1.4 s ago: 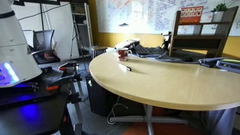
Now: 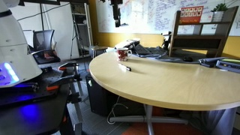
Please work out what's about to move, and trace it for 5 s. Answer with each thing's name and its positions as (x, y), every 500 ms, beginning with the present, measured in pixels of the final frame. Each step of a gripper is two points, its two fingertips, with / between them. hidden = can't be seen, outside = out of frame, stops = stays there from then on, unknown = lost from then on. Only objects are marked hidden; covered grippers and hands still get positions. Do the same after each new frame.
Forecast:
white marker with black cap: (125, 67) (125, 67) (125, 67) (125, 67) (125, 67) (125, 67) (126, 65) (127, 64) (124, 51) (120, 35) (114, 27)
gripper: (118, 27)/(119, 26) (117, 46)/(123, 44) (120, 59)/(130, 56) (127, 64)/(136, 60) (125, 67)/(134, 63) (124, 69)/(132, 64) (125, 70)/(129, 68) (128, 68)/(130, 67) (128, 47)/(131, 47) (121, 30)/(124, 31) (114, 22)/(117, 23)

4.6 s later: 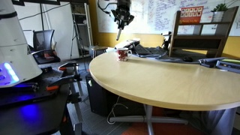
white marker with black cap: (120, 32) (113, 27) (113, 26) (114, 32) (125, 33) (129, 35) (128, 39) (126, 44) (125, 49) (123, 52) (123, 53)
gripper: (120, 28)/(123, 29) (113, 20)/(116, 22) (113, 20)/(116, 22) (113, 27)/(116, 27) (124, 28)/(127, 28) (129, 32)/(132, 32) (128, 37)/(131, 38) (126, 43)/(128, 43) (124, 45)/(126, 46) (122, 45)/(127, 47) (120, 35)/(130, 39)

